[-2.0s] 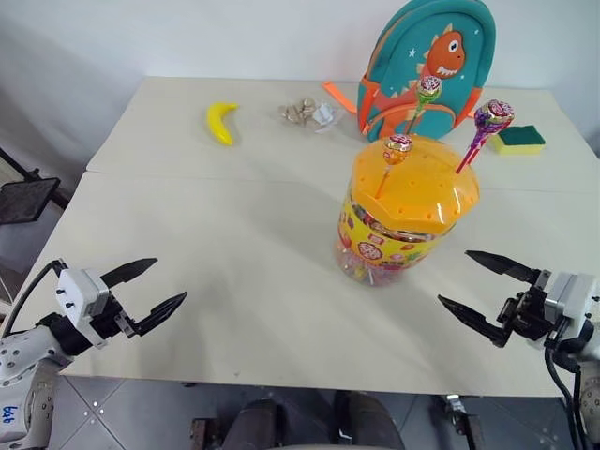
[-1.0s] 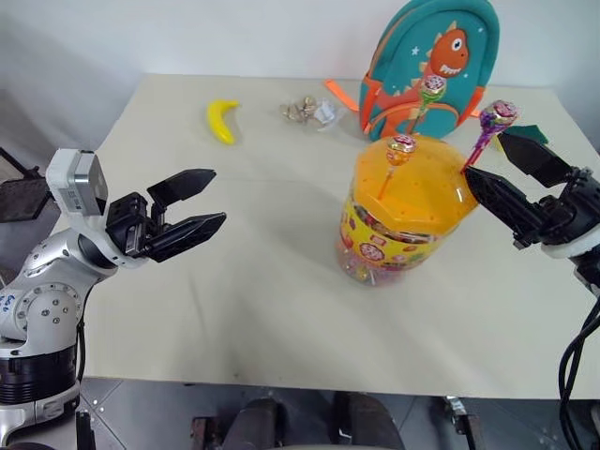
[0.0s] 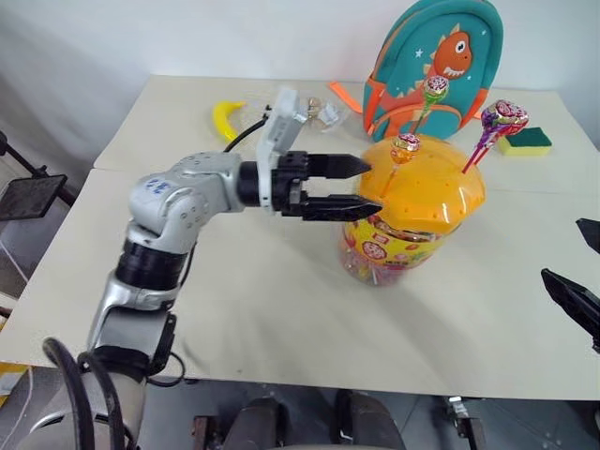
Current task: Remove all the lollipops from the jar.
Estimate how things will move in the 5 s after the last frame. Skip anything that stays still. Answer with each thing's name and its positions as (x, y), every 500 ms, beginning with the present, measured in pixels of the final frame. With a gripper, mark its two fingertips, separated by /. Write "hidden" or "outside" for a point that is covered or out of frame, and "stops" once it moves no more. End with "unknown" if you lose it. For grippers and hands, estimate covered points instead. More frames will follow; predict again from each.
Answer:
orange lollipop: (401, 157) (407, 157) (350, 185) (254, 235) (157, 285) (156, 283) (156, 282) (152, 283) hidden hidden (156, 284)
green lollipop: (432, 97) (436, 97) (434, 97) (427, 97) (421, 98) (424, 97) (432, 97) (405, 94) (345, 89) (285, 84) (144, 253)
red lollipop: (504, 129) (509, 130) (508, 130) (501, 129) (494, 127) (495, 128) (503, 130) (499, 128) (493, 125) (487, 123) (508, 128)
purple lollipop: (493, 127) (498, 128) (496, 129) (487, 128) (479, 127) (482, 127) (490, 128) (486, 126) (479, 124) (473, 121) (495, 127)
left gripper: (371, 167)/(382, 207) (395, 163)/(408, 185) (347, 198)/(352, 205) (250, 246)/(253, 251) (153, 293)/(154, 296) (163, 233)/(178, 255) (297, 129)/(305, 166) (384, 85)/(402, 112) (334, 85)/(345, 102) (284, 85)/(289, 93) (147, 252)/(149, 255)
right gripper: (577, 220)/(542, 270) (563, 227)/(525, 284) (549, 227)/(518, 289) (535, 226)/(508, 287) (521, 226)/(498, 284) (561, 214)/(530, 263) (598, 195)/(568, 236) (598, 190)/(569, 232) (592, 185)/(552, 232) (587, 180)/(535, 232) (501, 197)/(472, 261)

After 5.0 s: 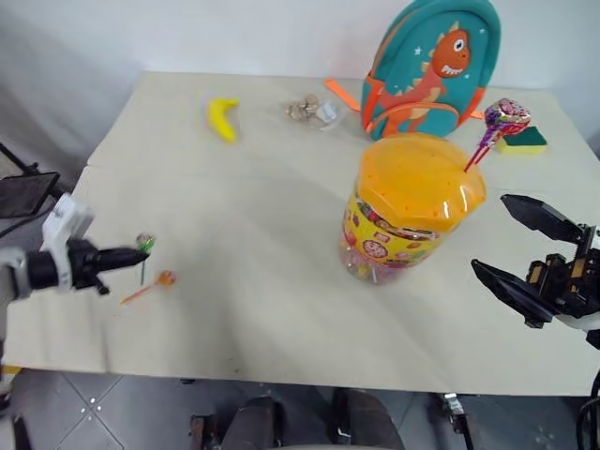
green lollipop: (144, 253) (107, 283) (115, 281) (112, 285) (115, 283) (115, 283) (118, 282) hidden (111, 286) stops
red lollipop: (508, 128) (502, 127) (503, 127) (499, 127) (505, 127) (503, 128) (591, 159) (551, 266) (525, 290) (531, 296) (531, 296)
purple lollipop: (495, 127) (487, 126) (488, 126) (484, 124) (491, 125) (498, 127) (502, 128) (494, 126) (481, 123) (469, 106) (498, 124)
left gripper: (147, 252)/(149, 255) (112, 281)/(113, 284) (98, 267)/(121, 278) (135, 180)/(157, 230) (221, 181)/(228, 227) (226, 179)/(234, 228) (251, 201)/(252, 259) (258, 219)/(255, 276) (232, 203)/(232, 256) (217, 202)/(222, 247) (223, 193)/(228, 244)
right gripper: (501, 197)/(472, 261) (474, 228)/(461, 295) (491, 239)/(481, 309) (591, 191)/(547, 213) (497, 126)/(468, 143) (472, 130)/(463, 140) (578, 152)/(576, 157) (543, 266)/(540, 269) (573, 217)/(544, 235) (451, 151)/(435, 190) (445, 152)/(442, 158)

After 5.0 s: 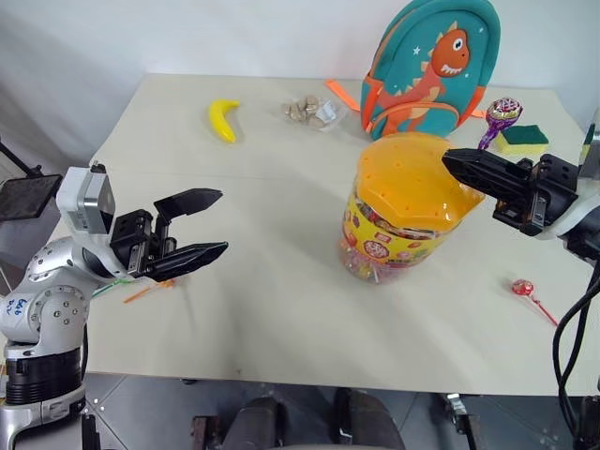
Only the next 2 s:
purple lollipop: (498, 124) (499, 121) (501, 119) (592, 92) (574, 247)
left gripper: (223, 193)/(228, 244) (223, 191)/(227, 242) (222, 188)/(227, 240) (238, 194)/(238, 251) (267, 221)/(266, 276)
right gripper: (445, 152)/(442, 158) (451, 156)/(446, 164) (460, 143)/(454, 154) (572, 89)/(568, 95) (576, 252)/(570, 263)

